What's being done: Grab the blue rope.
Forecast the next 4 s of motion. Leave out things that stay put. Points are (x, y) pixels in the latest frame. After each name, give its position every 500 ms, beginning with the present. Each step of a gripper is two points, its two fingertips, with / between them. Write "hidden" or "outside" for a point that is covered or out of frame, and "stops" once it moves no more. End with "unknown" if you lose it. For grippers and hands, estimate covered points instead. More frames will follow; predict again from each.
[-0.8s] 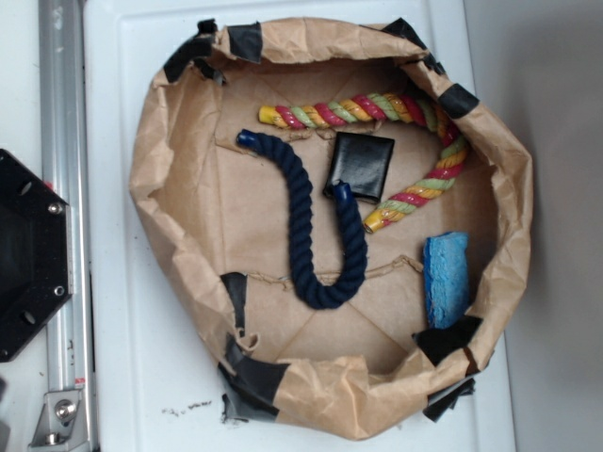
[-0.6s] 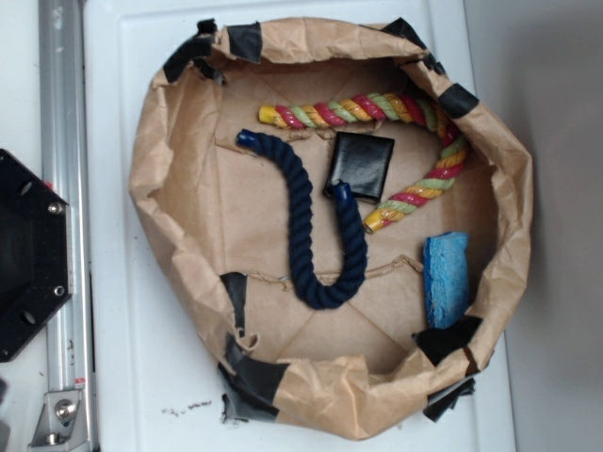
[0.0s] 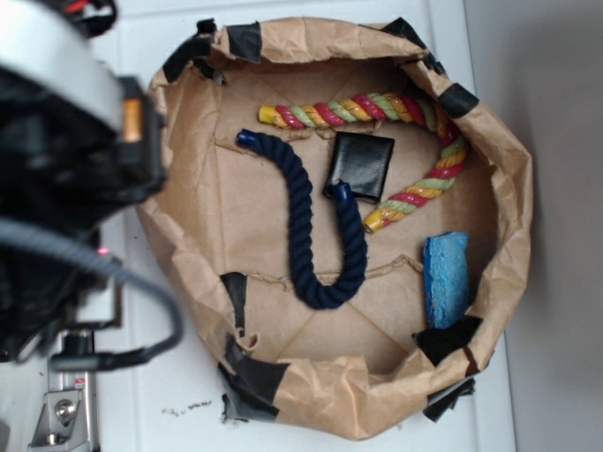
dark blue rope: (303, 220) (303, 220) (303, 220) (303, 220) hidden hidden hidden hidden (314, 207)
black robot gripper: (151, 151)/(38, 160) (186, 135)/(73, 144) (275, 129)/(168, 113) (365, 131)/(269, 113) (360, 201)/(269, 190) (350, 241)/(270, 224) (353, 250)/(287, 221) (336, 243)/(309, 234) (318, 236)/(293, 231)

